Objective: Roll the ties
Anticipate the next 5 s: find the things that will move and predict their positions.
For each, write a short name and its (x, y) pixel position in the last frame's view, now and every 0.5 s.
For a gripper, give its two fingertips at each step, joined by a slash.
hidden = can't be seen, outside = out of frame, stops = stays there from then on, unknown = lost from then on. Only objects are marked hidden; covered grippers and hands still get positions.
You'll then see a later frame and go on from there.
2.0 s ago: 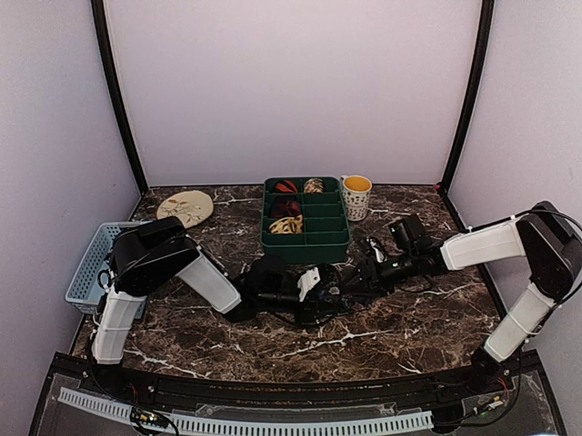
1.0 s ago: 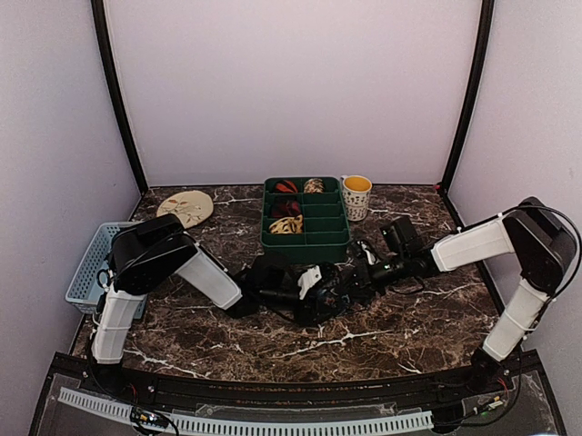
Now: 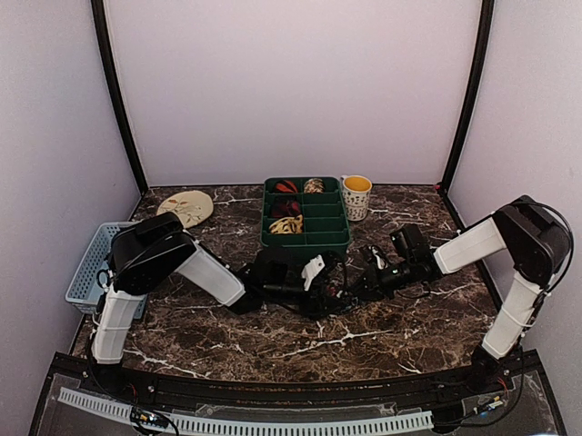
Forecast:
dark floral tie: (339, 297) (340, 298) (343, 296) (341, 295) (340, 294) (340, 293) (340, 293) (342, 286) (346, 226) (329, 205) (302, 208)
left gripper: (344, 307)/(340, 287) (346, 307)/(343, 288) (350, 307)/(346, 287) (350, 307)/(346, 286) (350, 307)/(346, 286) (348, 308)/(345, 286) (346, 310)/(343, 285) (337, 317)/(336, 284) (313, 319)/(303, 285) (288, 304)/(271, 278) (266, 286)/(244, 270)
right gripper: (347, 292)/(353, 301) (347, 292)/(353, 301) (360, 283)/(372, 293) (352, 286)/(362, 299) (345, 286)/(354, 301) (343, 286)/(350, 299) (342, 287)/(348, 297) (342, 278)/(347, 286) (348, 216)/(353, 226) (330, 196)/(336, 207) (303, 200)/(310, 209)

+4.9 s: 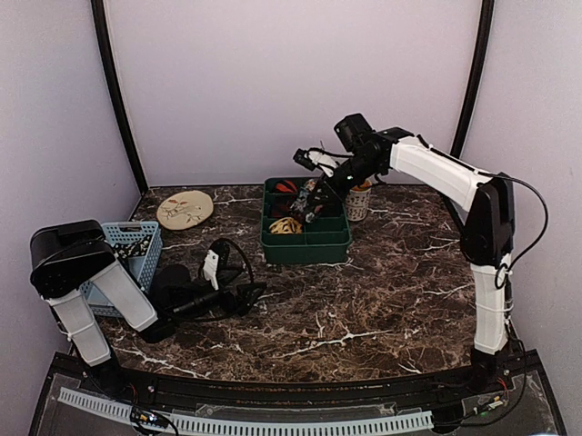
dark floral tie: (306, 203) (289, 224) (283, 233) (282, 237) stops
left gripper: (266, 287)/(244, 270) (266, 284)/(244, 268) (266, 282)/(244, 266) (266, 281)/(244, 266) (267, 275)/(245, 261) (270, 266)/(247, 252) (271, 239)/(249, 229) (249, 239)/(236, 235) (243, 239)/(233, 236) (245, 236)/(234, 233) (255, 231)/(243, 226)
right gripper: (306, 195)/(314, 205) (292, 216)/(299, 223) (287, 226)/(294, 232) (284, 233)/(292, 238) (283, 225)/(293, 229) (283, 210)/(295, 214) (281, 204)/(295, 210) (281, 231)/(289, 236) (275, 237)/(285, 240) (274, 231)/(286, 235) (289, 220)/(306, 226)

